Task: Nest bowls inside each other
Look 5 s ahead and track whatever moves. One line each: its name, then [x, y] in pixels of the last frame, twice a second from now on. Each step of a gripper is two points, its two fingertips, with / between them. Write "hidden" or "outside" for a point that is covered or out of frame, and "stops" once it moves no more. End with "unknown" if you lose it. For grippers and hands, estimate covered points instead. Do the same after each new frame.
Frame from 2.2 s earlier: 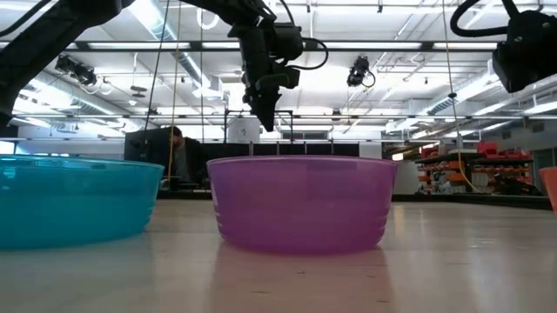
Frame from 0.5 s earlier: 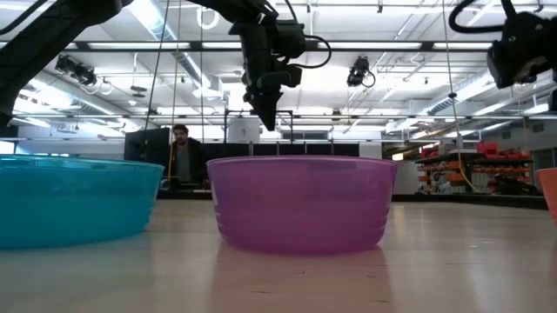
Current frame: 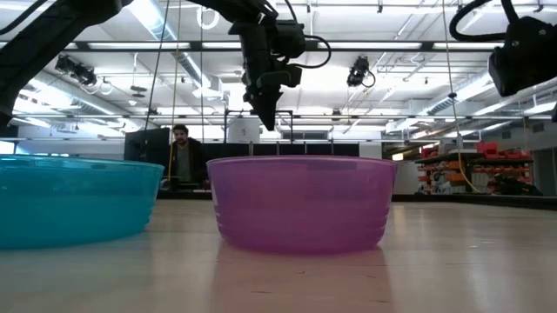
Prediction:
orange plastic bowl: hidden hidden hidden hidden [513, 195] [400, 159] [317, 109] [283, 116] [278, 144] [282, 165] [292, 163]
robot's left gripper: [272, 131]/[272, 131] [272, 131]/[272, 131] [273, 130]/[273, 130] [271, 130]/[271, 129] [251, 127]/[251, 127] [231, 133]/[232, 132] [218, 138]/[218, 138] [214, 141]/[214, 141] [212, 142]/[212, 142] [210, 150]/[210, 150] [203, 159]/[204, 159]
robot's right gripper: outside outside outside outside [512, 196]/[512, 196] [389, 157]/[389, 157] [324, 95]/[324, 95] [289, 119]/[289, 119] [282, 145]/[282, 145] [288, 171]/[288, 171] [296, 172]/[296, 173]

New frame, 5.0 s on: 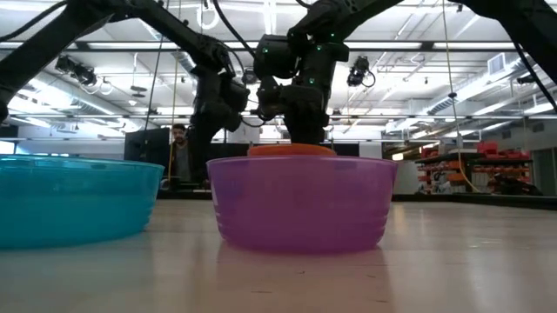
teal plastic bowl: [59, 201] [59, 201] [59, 201] [59, 201] [59, 201] [59, 201] [59, 201] [59, 201] [60, 199] [63, 189] [66, 180]
robot's left gripper: [203, 159]/[204, 159] [216, 139]/[216, 139] [217, 130]/[217, 129] [209, 114]/[209, 113] [193, 96]/[192, 96] [159, 98]/[159, 98] [114, 140]/[113, 141] [135, 135]/[135, 135] [105, 136]/[105, 135] [102, 147]/[105, 145] [85, 165]/[88, 163]
robot's right gripper: [296, 172]/[296, 173] [305, 164]/[305, 165] [336, 103]/[336, 104] [414, 106]/[414, 107] [446, 119]/[445, 121] [460, 107]/[457, 109] [474, 95]/[470, 99] [492, 88]/[487, 92] [497, 86]/[492, 90] stops

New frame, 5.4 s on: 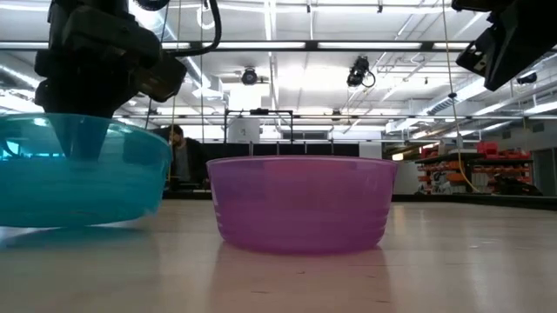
teal plastic bowl: [68, 172] [68, 176] [67, 180] [66, 193] [66, 200] [71, 200] [111, 171] [173, 122] [234, 74] [269, 90] [294, 111]
robot's left gripper: [82, 173]/[85, 171] [82, 172]/[85, 170] [85, 171]/[88, 169] [99, 150]/[103, 146] [96, 159]/[100, 158] [92, 171]/[95, 170] [79, 203]/[81, 202] [100, 192]/[100, 192] [215, 97]/[215, 97] [261, 93]/[261, 93] [276, 121]/[276, 121]
robot's right gripper: [496, 84]/[490, 89] [496, 84]/[490, 88] [494, 83]/[488, 87] [490, 82]/[484, 86] [489, 81]/[484, 85] [490, 81]/[484, 85] [490, 81]/[484, 85] [487, 81]/[482, 85] [488, 91]/[482, 95] [490, 104]/[484, 107] [488, 105]/[485, 106]

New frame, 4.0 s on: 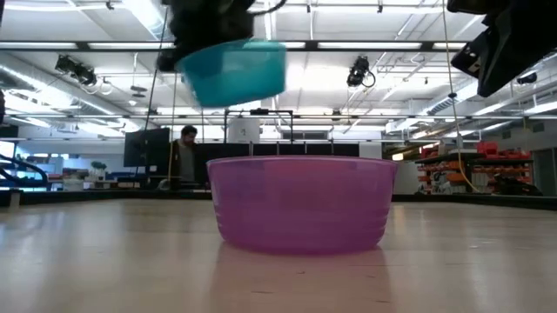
teal plastic bowl: [234, 74] [269, 90] [294, 111] [298, 142] [278, 161] [285, 150] [283, 148] [285, 158] [293, 157] [294, 166] [296, 166]
robot's left gripper: [215, 97]/[215, 97] [261, 93]/[261, 93] [276, 121]/[276, 121] [278, 154]/[278, 154] [257, 166]/[257, 166] [262, 162]/[262, 162] [257, 163]/[257, 163] [259, 164]/[262, 163] [266, 160]/[271, 156] [268, 155]/[277, 148] [287, 136]/[294, 129]
robot's right gripper: [488, 91]/[482, 95] [490, 104]/[484, 107] [488, 105]/[485, 106] [485, 103]/[484, 104] [480, 103]/[478, 104] [480, 103]/[478, 103] [476, 103]/[475, 104] [476, 102]/[474, 103] [476, 105]/[474, 106] [492, 134]/[490, 135] [467, 105]/[465, 107]

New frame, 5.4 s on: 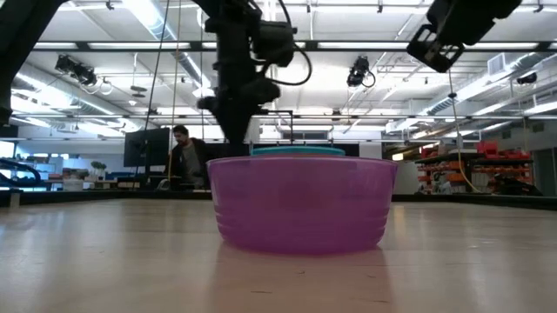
purple plastic bowl: [302, 203] [302, 203] [302, 203] [302, 203] [302, 203] [309, 203] [325, 203] [335, 203] [335, 203] [343, 200] [356, 201]
robot's left gripper: [238, 148]/[243, 147] [190, 135]/[192, 137] [149, 112]/[149, 113] [114, 80]/[115, 80] [69, 63]/[70, 63] [57, 57]/[58, 57] [57, 56]/[58, 56] [61, 57]/[62, 57] stops
robot's right gripper: [445, 38]/[443, 41] [416, 83]/[415, 86] [375, 78]/[374, 80] [350, 98]/[350, 100] [357, 157]/[354, 161] [345, 137]/[342, 143] [327, 178]/[325, 181] [337, 164]/[335, 166] [342, 172]/[340, 174] [342, 176]/[341, 177] [355, 196]/[353, 197]

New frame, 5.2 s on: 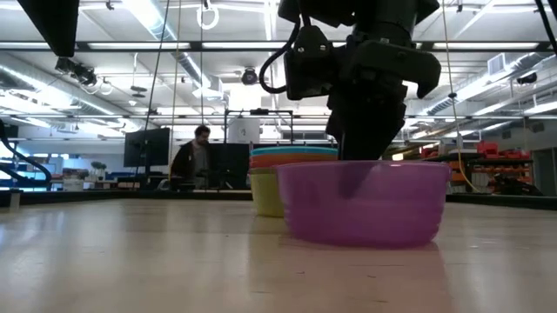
purple plastic bowl: [362, 203] [362, 202] [380, 150] [323, 52] [299, 78] [299, 104] [298, 128] [295, 142] [292, 155] stops
robot's left gripper: [64, 57]/[64, 57] [74, 57]/[75, 57] [78, 58]/[79, 58] [37, 52]/[37, 51] [39, 47]/[39, 47] [65, 45]/[65, 45] [72, 45]/[72, 45] [74, 46]/[74, 46] [75, 46]/[75, 46] [77, 46]/[77, 46] [132, 47]/[132, 48]
robot's right gripper: [347, 194]/[346, 194] [344, 193]/[344, 193] [351, 149]/[351, 149] [313, 76]/[313, 76] [300, 90]/[300, 90] [303, 127]/[303, 127] [300, 137]/[300, 137] [296, 155]/[296, 155] [294, 154]/[295, 155] [293, 151]/[294, 154] [286, 84]/[286, 88]

